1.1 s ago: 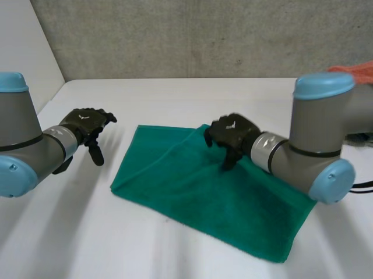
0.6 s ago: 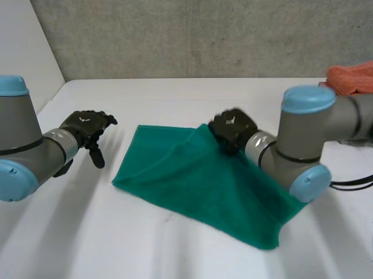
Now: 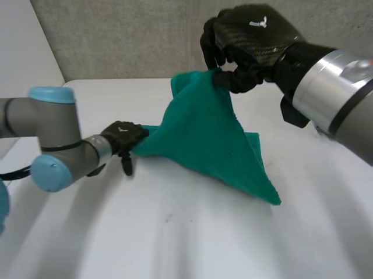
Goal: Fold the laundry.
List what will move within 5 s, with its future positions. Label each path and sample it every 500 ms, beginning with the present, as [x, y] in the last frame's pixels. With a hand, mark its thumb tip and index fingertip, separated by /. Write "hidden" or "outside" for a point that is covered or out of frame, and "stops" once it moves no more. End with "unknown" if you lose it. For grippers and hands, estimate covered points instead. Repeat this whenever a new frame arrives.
green towel: [208, 138] [189, 84] [201, 141] [199, 149] [198, 148] [214, 164] [194, 47] [187, 113] [185, 133] [185, 137] [184, 138]
left robot hand: [129, 173]/[147, 133] [117, 22]/[121, 9] [133, 136]/[140, 117] [133, 139]/[142, 118] [126, 128]/[137, 108] [111, 185]/[123, 167] outside [96, 128]/[100, 114] [88, 161]/[94, 143] [75, 172]/[87, 151] [65, 171]/[79, 149]
right robot hand: [216, 80]/[212, 67] [280, 40]/[276, 27] [278, 166]/[265, 144] [263, 176]/[247, 150] [256, 163]/[241, 144] [309, 201]/[283, 187] outside [283, 134]/[272, 117] [290, 159]/[281, 146] [289, 164]/[280, 153] [288, 170]/[281, 161]

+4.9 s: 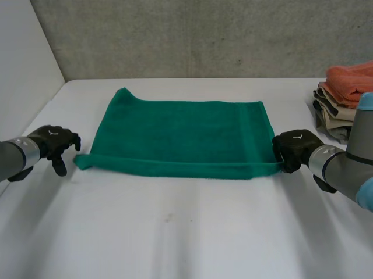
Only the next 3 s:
green towel: [184, 138] [185, 138] [189, 174] [196, 79] [188, 68] [186, 136] [189, 156]
left robot hand: [62, 174]/[78, 149] [79, 161]/[85, 151] [54, 181]/[73, 167] outside [71, 83]/[76, 71] [56, 162]/[70, 149] [72, 157]/[84, 144]
right robot hand: [287, 170]/[279, 160] [294, 171]/[288, 162] [324, 195]/[307, 183] outside [294, 102]/[289, 91] [323, 165]/[312, 156] [322, 157]/[312, 147]

